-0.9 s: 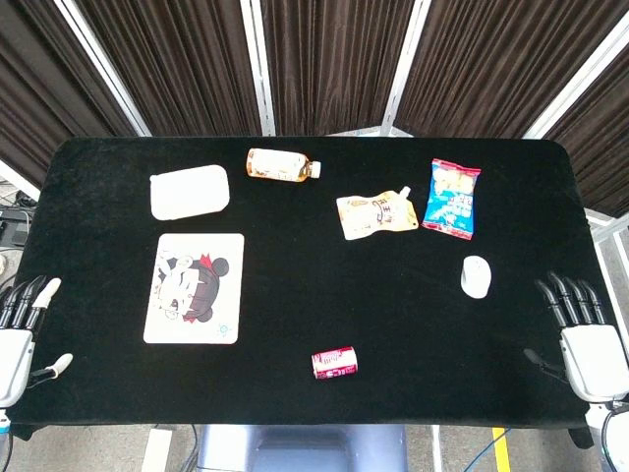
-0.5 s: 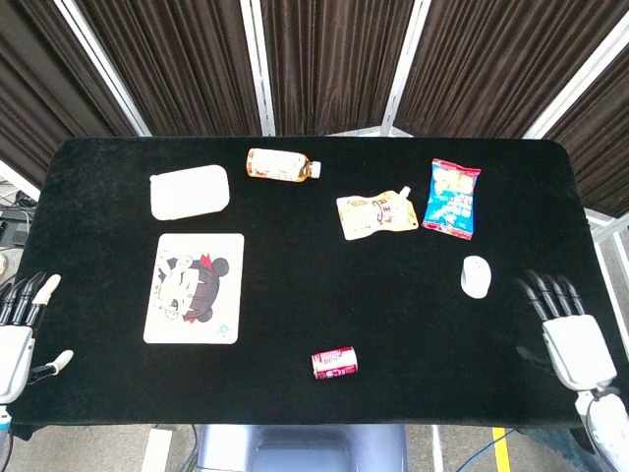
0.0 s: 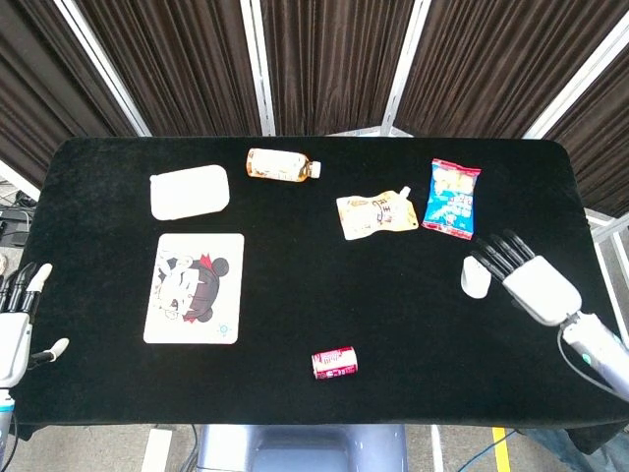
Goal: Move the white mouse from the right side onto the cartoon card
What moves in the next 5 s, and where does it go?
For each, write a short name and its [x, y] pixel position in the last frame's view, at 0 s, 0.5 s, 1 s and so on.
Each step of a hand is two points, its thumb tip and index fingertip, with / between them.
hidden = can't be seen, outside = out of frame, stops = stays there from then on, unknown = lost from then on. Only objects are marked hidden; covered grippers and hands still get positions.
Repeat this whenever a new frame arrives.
white computer mouse: [476, 276] [476, 276] [476, 276] [476, 276] [476, 276] [469, 280] [459, 285] [405, 285] [342, 292] [324, 300] [316, 304]
left robot hand: [67, 340]/[49, 265] [64, 327]/[43, 254] [61, 325]/[40, 252] [60, 324]/[38, 252] [62, 324]/[40, 253] [63, 325]/[41, 254] [66, 327]/[45, 255] [69, 329]/[49, 255] [65, 330]/[45, 255] [60, 330]/[40, 255] [68, 333]/[53, 258]
right robot hand: [512, 301]/[473, 253] [483, 286]/[448, 251] [483, 286]/[456, 256] [479, 285]/[457, 259] [466, 281]/[445, 254] [460, 283]/[447, 264] [451, 287]/[438, 271] [400, 290]/[384, 277] [338, 302]/[314, 293] [321, 312]/[290, 300] [367, 301]/[330, 274]

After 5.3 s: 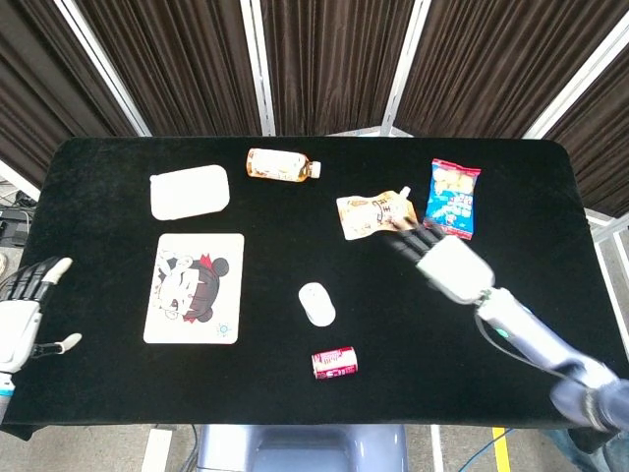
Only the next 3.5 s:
white computer mouse: [316, 304] [316, 304] [316, 304] [316, 303] [312, 301] [276, 293] [212, 289] [183, 291]
left robot hand: [80, 336]/[70, 260] [175, 325]/[212, 262] [286, 312]/[321, 288] [317, 312]/[350, 302] [311, 316]/[343, 309] [273, 314]/[303, 312] [207, 313]/[235, 312] [179, 315]/[204, 312]
right robot hand: [428, 283]/[389, 242] [512, 328]/[523, 257] [535, 337]/[553, 264] [546, 332]/[569, 260] [550, 330]/[575, 258] [546, 331]/[569, 259] [540, 330]/[561, 259] [537, 328]/[557, 258]

